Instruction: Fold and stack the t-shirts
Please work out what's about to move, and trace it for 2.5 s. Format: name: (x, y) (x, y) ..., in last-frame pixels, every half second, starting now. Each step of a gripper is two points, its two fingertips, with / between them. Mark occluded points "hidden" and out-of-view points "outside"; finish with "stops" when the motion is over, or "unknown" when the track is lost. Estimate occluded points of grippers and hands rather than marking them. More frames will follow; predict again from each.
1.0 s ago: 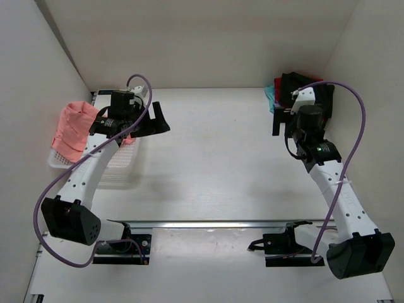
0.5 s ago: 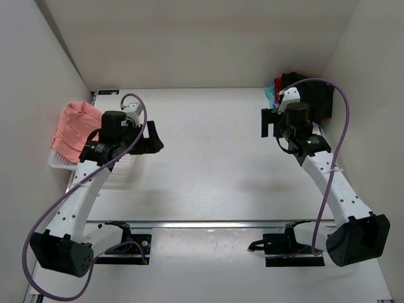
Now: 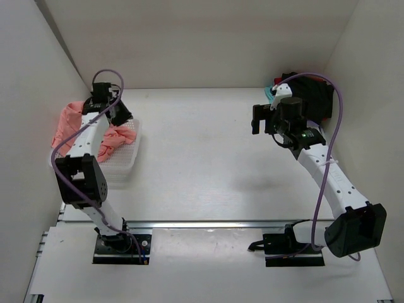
pink t-shirt: (87, 132) (87, 132) (87, 132) (118, 136) (159, 141) (184, 145)
robot's left gripper: (127, 120)/(132, 117) (113, 143)/(122, 135) (116, 144)/(116, 144) (126, 53)/(126, 53) (200, 79)/(200, 79) (194, 106)/(194, 106)
robot's right gripper: (253, 122)/(277, 119) (261, 126)/(286, 124) (262, 128)/(287, 126) (260, 132)/(285, 130) (257, 140)/(281, 138) (224, 165)/(243, 157)

